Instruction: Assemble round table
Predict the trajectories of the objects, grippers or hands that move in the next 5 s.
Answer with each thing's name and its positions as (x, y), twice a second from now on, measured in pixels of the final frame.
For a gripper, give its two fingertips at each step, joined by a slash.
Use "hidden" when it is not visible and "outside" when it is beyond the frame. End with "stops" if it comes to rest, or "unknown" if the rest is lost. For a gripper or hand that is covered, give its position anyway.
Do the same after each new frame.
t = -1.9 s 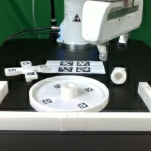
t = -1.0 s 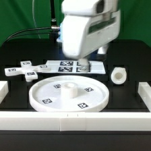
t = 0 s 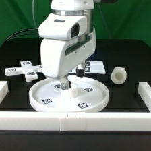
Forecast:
white round tabletop: (69, 94) (69, 94) (69, 94) (69, 94) (75, 95) (89, 97) (102, 98) (104, 98) stops
gripper: (67, 88)/(79, 77) (64, 93)/(75, 82) (64, 96)/(75, 85) (66, 94)/(73, 87) (71, 95)/(78, 87) (87, 97)/(92, 90) (99, 99)/(103, 91) (101, 99)/(106, 91) (97, 94)/(106, 82) (98, 65)/(113, 59) (98, 65)/(115, 60)

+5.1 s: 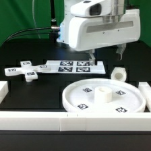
white round tabletop: (104, 98) (104, 98) (104, 98) (104, 98) (104, 98) (104, 98) (104, 98) (104, 98) (102, 98) (100, 98) (99, 98)
white cylindrical table leg: (119, 75) (119, 75) (119, 75) (119, 75) (119, 75) (119, 75) (119, 75) (119, 75) (118, 75) (117, 74) (117, 69)
gripper: (96, 65)/(116, 61) (101, 64)/(125, 62) (101, 66)/(124, 67) (103, 67)/(125, 68) (102, 67)/(125, 69) (105, 68)/(128, 69) (107, 71)/(129, 73) (109, 76)/(131, 77) (111, 78)/(129, 79) (112, 78)/(126, 78) (111, 61)/(126, 61)

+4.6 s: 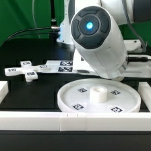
white cylindrical table leg: (117, 74) (117, 67) (118, 59) (122, 52) (122, 56) (119, 59) (111, 60) (108, 61) (103, 65) (102, 69) (102, 72)
gripper: (111, 77)/(126, 77) (111, 62)/(126, 62) (111, 65)/(127, 64) (117, 53)/(134, 51) (112, 54)/(130, 52) (110, 54)/(129, 52) (102, 53)/(121, 52) (100, 55)/(118, 54) (94, 58)/(111, 57) (95, 62)/(112, 61) (94, 66)/(111, 65)

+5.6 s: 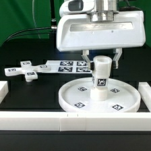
white round tabletop: (99, 97) (99, 97) (99, 97) (99, 97) (99, 97) (99, 97) (99, 97) (99, 97) (100, 96) (102, 96) (103, 96)
gripper: (94, 70)/(111, 69) (92, 70)/(112, 69) (87, 59)/(115, 57) (87, 62)/(115, 60) (92, 62)/(119, 57) (90, 64)/(118, 59) (89, 68)/(115, 62) (91, 68)/(113, 63) (94, 68)/(111, 64) (95, 66)/(113, 65) (95, 64)/(110, 67)

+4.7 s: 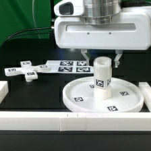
white cylindrical table leg: (103, 76) (102, 76) (104, 76) (106, 76) stops
gripper: (94, 66)/(112, 66) (95, 63)/(109, 67) (99, 62)/(107, 67) (108, 61)/(108, 67) (107, 60)/(111, 69) (100, 63)/(117, 68) (96, 65)/(121, 67) (93, 67)/(122, 65) (92, 69)/(120, 64) (98, 73)/(116, 64) (99, 75)/(110, 64)

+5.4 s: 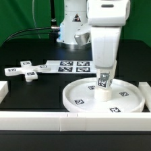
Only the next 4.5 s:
white cylindrical table leg: (106, 76) (106, 76) (106, 77) (105, 77) (103, 77) (103, 77) (104, 77) (104, 77) (103, 78) (102, 78)
gripper: (105, 78)/(106, 66) (110, 78)/(102, 67) (105, 76)/(101, 69) (104, 76)/(100, 69) (96, 76)/(99, 69) (93, 76)/(102, 69) (94, 74)/(108, 70) (94, 73)/(111, 71) (97, 72)/(113, 73) (102, 71)/(115, 74)

